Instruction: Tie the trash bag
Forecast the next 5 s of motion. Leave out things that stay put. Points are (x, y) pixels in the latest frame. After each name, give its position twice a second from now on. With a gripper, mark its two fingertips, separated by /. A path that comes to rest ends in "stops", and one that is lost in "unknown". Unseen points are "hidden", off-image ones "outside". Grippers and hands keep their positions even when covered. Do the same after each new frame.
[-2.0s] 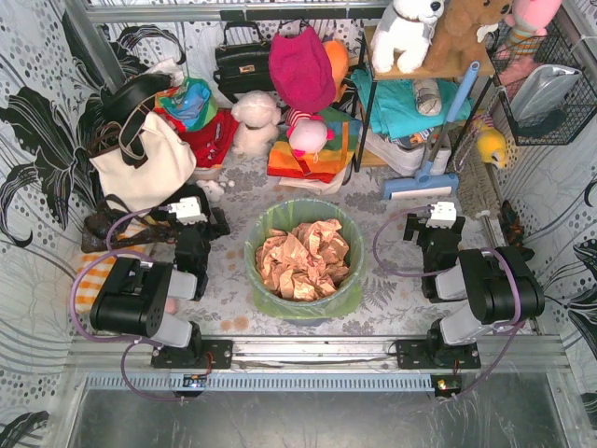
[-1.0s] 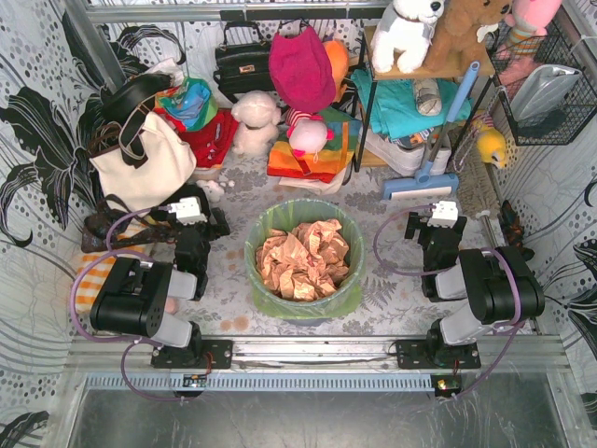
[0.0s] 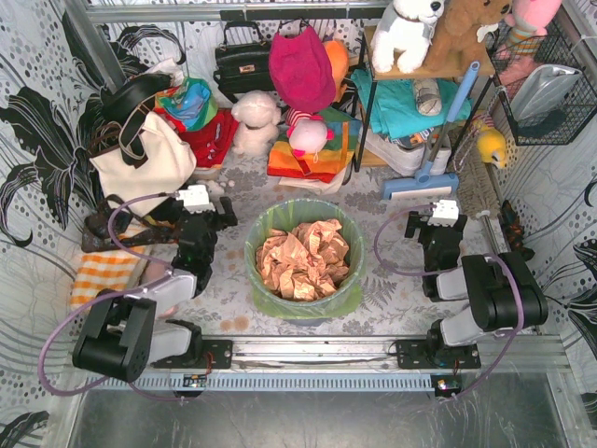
robot's left gripper: (197, 201)/(228, 198) (194, 202)/(223, 190) (216, 231)/(243, 218) (234, 257)/(257, 244) (228, 285)/(248, 269) (240, 298)/(256, 287) (250, 300)/(265, 291) (256, 299)/(268, 292) (261, 294)/(269, 289) stops
robot's right gripper: (416, 214)/(447, 216) (413, 190)/(446, 192) (394, 211)/(423, 216) (381, 242)/(400, 250) (376, 254)/(393, 264) (374, 261)/(390, 271) (374, 260)/(390, 270) (370, 266)/(385, 277) (359, 273)/(373, 282) (354, 285)/(363, 291) (354, 287)/(357, 288)

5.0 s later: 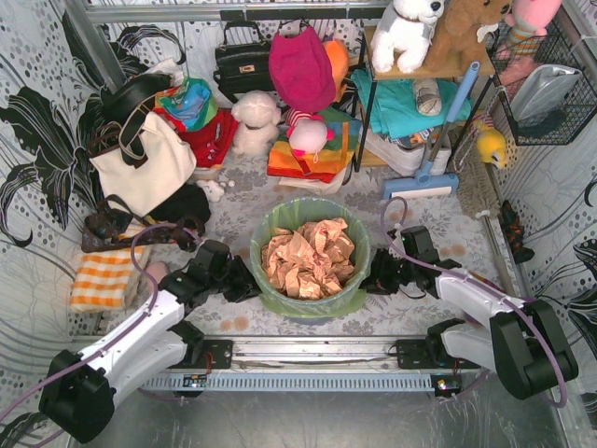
green trash bag with crumpled paper: (311, 259) (311, 259) (313, 259) (315, 258) (314, 254) (312, 250) (312, 241) (312, 225) (313, 218) (313, 224) (313, 231)
blue-grey bin: (311, 261) (311, 261) (311, 261) (311, 261) (310, 262) (309, 262) (309, 253) (310, 237) (312, 229) (313, 234) (314, 239)
robot's left gripper: (262, 295)/(267, 292) (265, 287)/(265, 287) (259, 277)/(259, 277) (256, 262)/(256, 262) (253, 259)/(253, 259) (250, 244)/(250, 244) (249, 236)/(249, 236) (257, 218)/(257, 218) (263, 206)/(263, 206) (265, 212)/(265, 212) (263, 224)/(263, 224)
robot's right gripper: (354, 287)/(357, 289) (356, 279)/(356, 279) (368, 266)/(368, 266) (377, 250)/(377, 250) (383, 248)/(383, 248) (376, 232)/(376, 232) (370, 228)/(370, 228) (362, 201)/(362, 201) (364, 190)/(364, 190) (368, 206)/(368, 206) (367, 224)/(367, 224)

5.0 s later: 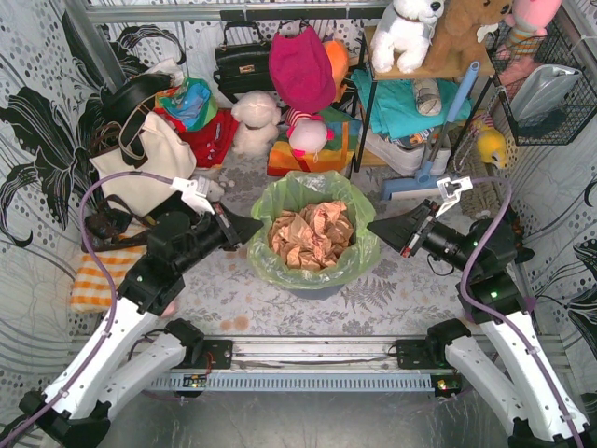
green trash bag with crumpled paper: (313, 231) (314, 236) (314, 241) (315, 245) (316, 245) (322, 249) (320, 256) (322, 255) (323, 251) (319, 246) (316, 242)
blue-grey bin: (314, 239) (313, 244) (312, 249) (312, 254) (314, 257) (318, 262) (318, 266) stops
robot's left gripper: (263, 223)/(263, 223) (252, 214)/(252, 214) (254, 227)/(254, 227) (275, 241)/(275, 241) (283, 234)/(283, 234) (286, 245)/(286, 245) (291, 263)/(291, 263) (290, 264)/(290, 264) (293, 245)/(293, 245) (289, 208)/(289, 208) (259, 186)/(259, 186)
robot's right gripper: (367, 224)/(367, 224) (370, 221)/(370, 221) (374, 228)/(374, 228) (358, 232)/(358, 232) (350, 213)/(350, 213) (356, 210)/(356, 210) (350, 236)/(350, 236) (344, 207)/(344, 207) (355, 191)/(355, 191) (365, 189)/(365, 189) (367, 178)/(367, 178)

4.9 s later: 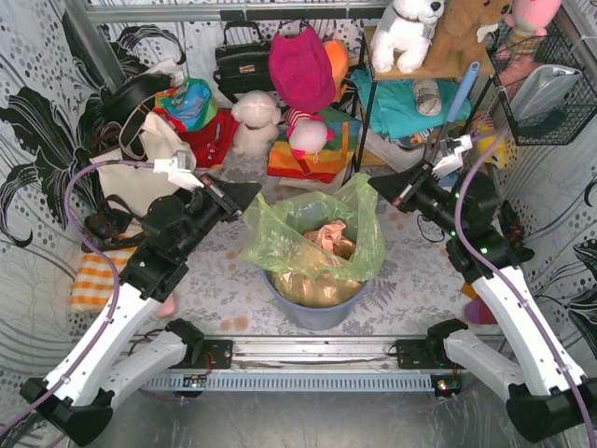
green trash bag with crumpled paper: (316, 243) (316, 241) (316, 238) (317, 234) (318, 230) (319, 228) (320, 226) (322, 225) (325, 222) (329, 220) (333, 207)
robot's left gripper: (261, 185)/(261, 185) (264, 182)/(264, 182) (271, 141)/(271, 141) (267, 181)/(267, 181) (263, 184)/(263, 198) (259, 185)/(268, 197) (278, 170)/(283, 176) (286, 150)/(291, 153) (283, 158)/(285, 159) (300, 129)/(300, 129) (300, 85)/(300, 85)
robot's right gripper: (370, 179)/(370, 179) (359, 165)/(359, 165) (358, 126)/(358, 126) (372, 168)/(372, 168) (365, 188)/(370, 180) (358, 174)/(363, 170) (365, 163)/(366, 163) (374, 152)/(374, 152) (379, 149)/(379, 149) (395, 129)/(395, 129) (432, 120)/(432, 120)

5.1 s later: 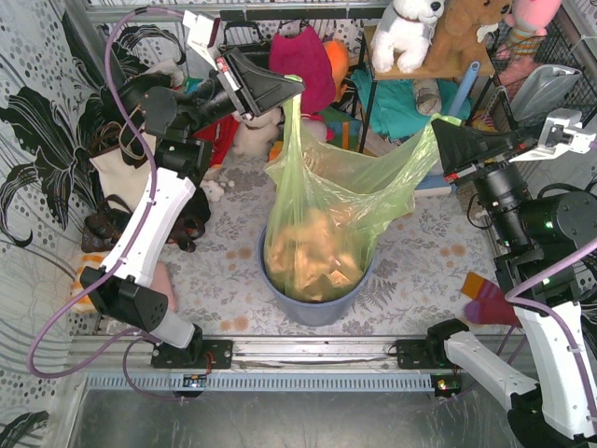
green trash bag with crumpled paper: (334, 203) (321, 215) (320, 217) (321, 218) (322, 220) (323, 220) (323, 219) (323, 218) (325, 211) stops
robot's left gripper: (297, 81)/(297, 81) (260, 148)/(260, 148) (258, 147)/(258, 147) (260, 159)/(257, 165) (258, 153)/(257, 161) (262, 151)/(260, 159) (267, 163)/(266, 171) (278, 165)/(278, 171) (277, 154)/(277, 154) (269, 169)/(269, 169) (271, 137)/(271, 137)
robot's right gripper: (435, 119)/(435, 119) (379, 139)/(379, 139) (380, 124)/(380, 124) (377, 158)/(377, 150) (390, 164)/(394, 153) (395, 152)/(400, 144) (390, 148)/(394, 142) (390, 146)/(393, 142) (391, 133)/(391, 133) (387, 141)/(387, 141) (389, 115)/(389, 115)

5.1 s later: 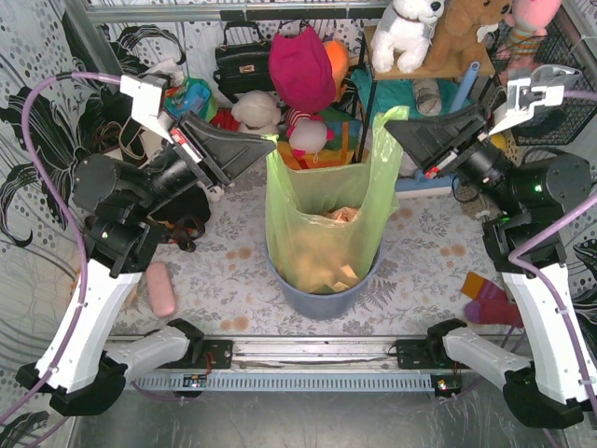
green trash bag with crumpled paper: (326, 211) (329, 205) (330, 216) (336, 209) (337, 213) (337, 213) (338, 213) (340, 213) (339, 201) (336, 190) (334, 188)
blue-grey bin: (323, 258) (323, 258) (324, 256) (324, 256) (324, 256) (324, 256) (325, 255) (327, 255) (326, 244) (324, 233) (324, 230)
robot's left gripper: (272, 140)/(272, 140) (270, 143)/(270, 143) (263, 146)/(266, 154) (231, 153)/(239, 160) (245, 204)/(255, 202) (260, 241)/(270, 238) (267, 246)/(276, 244) (271, 245)/(275, 244) (274, 236)/(276, 236) (270, 220)/(272, 220) (254, 203)/(268, 200)
robot's right gripper: (389, 121)/(389, 121) (385, 117)/(385, 117) (385, 137)/(388, 132) (424, 133)/(435, 126) (445, 173)/(461, 176) (403, 237)/(414, 241) (381, 240)/(390, 243) (377, 237)/(381, 239) (376, 226)/(377, 226) (372, 213)/(373, 213) (379, 196)/(390, 199)

